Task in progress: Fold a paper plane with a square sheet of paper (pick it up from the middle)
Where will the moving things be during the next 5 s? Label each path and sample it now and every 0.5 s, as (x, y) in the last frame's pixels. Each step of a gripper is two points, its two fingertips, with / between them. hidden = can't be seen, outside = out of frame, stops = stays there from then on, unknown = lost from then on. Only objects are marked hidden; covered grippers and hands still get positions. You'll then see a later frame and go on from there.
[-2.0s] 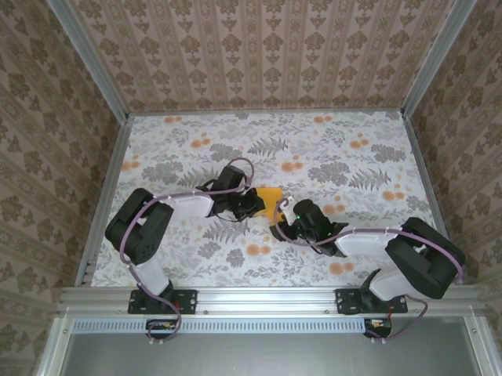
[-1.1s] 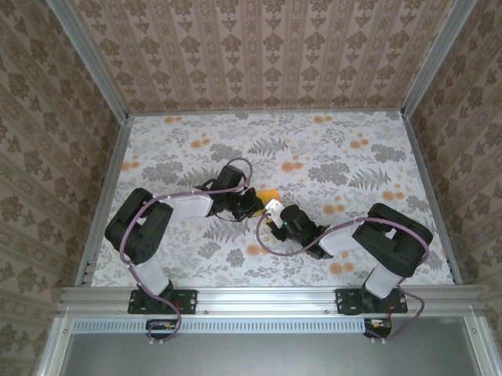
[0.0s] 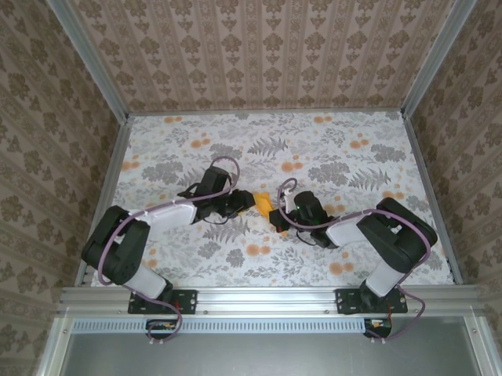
robot's left gripper: (248, 207)/(254, 203) (258, 210)/(262, 207) (263, 210)/(266, 208) (264, 211)/(267, 209) (265, 212)/(267, 211) (266, 213)/(267, 212) (266, 213)/(267, 212) (266, 212)/(267, 211) (268, 206)/(271, 204) (270, 214)/(272, 214) (271, 215)/(273, 214)
robot's right gripper: (268, 214)/(268, 214) (271, 215)/(271, 215) (271, 218)/(271, 218) (272, 218)/(272, 218) (272, 219)/(272, 219) (272, 219)/(276, 219) (275, 227)/(280, 226) stops

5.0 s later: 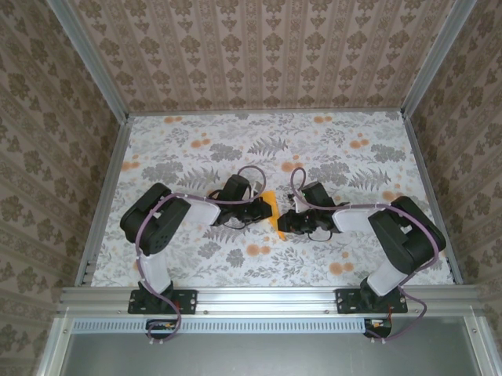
robot's right gripper: (276, 228)/(280, 228) (279, 232)/(281, 232) (279, 234)/(280, 234) (279, 238)/(281, 239) (277, 231)/(280, 231) (276, 234)/(278, 234) (277, 234)/(279, 235) (277, 234)/(279, 234) (274, 231)/(275, 232) (283, 243)/(284, 243) (280, 234)/(281, 234)

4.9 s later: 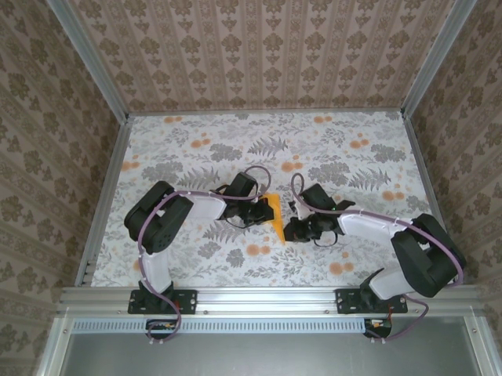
robot's left gripper: (273, 219)/(273, 219) (273, 218)/(274, 218) (264, 203)/(267, 202) (265, 206)/(268, 205) (264, 203)/(266, 203) (255, 196)/(257, 195) (252, 187)/(254, 187) (276, 212)/(276, 212) (275, 214)/(275, 214) (267, 203)/(268, 203) (256, 188)/(257, 188)
robot's right gripper: (284, 239)/(285, 239) (277, 235)/(277, 235) stops

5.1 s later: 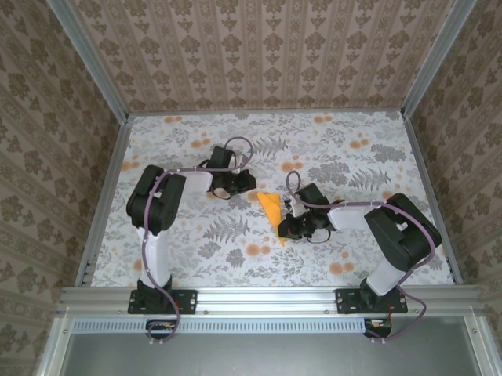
robot's left gripper: (255, 187)/(256, 186) (262, 191)/(263, 191) (270, 209)/(270, 209) (272, 209)/(272, 209) (273, 210)/(274, 210) (270, 203)/(274, 202) (265, 202)/(280, 204) (265, 207)/(281, 210) (268, 208)/(288, 212) (264, 209)/(276, 211) (259, 206)/(264, 207)
robot's right gripper: (278, 237)/(278, 237) (274, 225)/(274, 225) (274, 225)/(274, 225) (277, 231)/(277, 231) (286, 246)/(286, 246) (290, 235)/(297, 236) (304, 205)/(322, 211) (314, 205)/(332, 213) stops

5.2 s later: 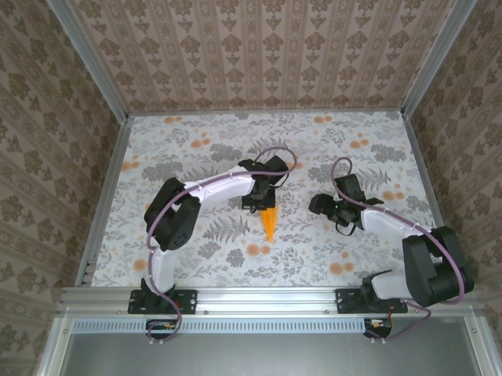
orange paper sheet: (268, 214) (269, 209) (266, 205) (260, 200) (264, 198) (272, 204) (270, 206) (270, 206) (270, 207) (270, 208) (275, 209)
robot's left gripper: (258, 207)/(259, 207) (265, 200)/(266, 200) (259, 203)/(259, 203) (250, 195)/(250, 195) (256, 196)/(256, 196) (261, 204)/(262, 204) (260, 207)/(260, 206) (260, 207)/(260, 206) (260, 207)/(260, 207) (260, 207)/(260, 207) (255, 210)/(259, 206)
robot's right gripper: (313, 207)/(330, 215) (301, 202)/(315, 208) (279, 207)/(291, 209) (273, 207)/(285, 208) (279, 197)/(292, 198) (273, 210)/(285, 211) (268, 213)/(279, 213) (269, 215)/(280, 214) (266, 219)/(277, 218) (265, 219)/(277, 218) (278, 217)/(278, 217)

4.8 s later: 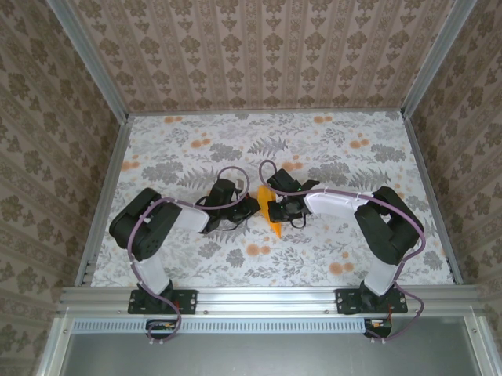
orange paper sheet: (270, 208) (280, 210) (281, 211) (281, 210) (273, 187) stops
robot's left gripper: (260, 207)/(260, 207) (241, 205)/(252, 199) (222, 210)/(240, 203) (212, 211)/(236, 203) (203, 208)/(229, 200) (200, 208)/(226, 200) (194, 202)/(220, 193) (149, 190)/(177, 179) (133, 201)/(161, 193) (138, 186)/(165, 181) (151, 183)/(177, 181)
robot's right gripper: (273, 218)/(276, 217) (284, 215)/(286, 215) (283, 218)/(287, 217) (284, 217)/(286, 216) (275, 195)/(277, 195) (275, 197)/(279, 196) (272, 187)/(284, 187) (310, 160)/(340, 165) (359, 181)/(387, 191) (355, 169)/(383, 177) (343, 172)/(370, 175)

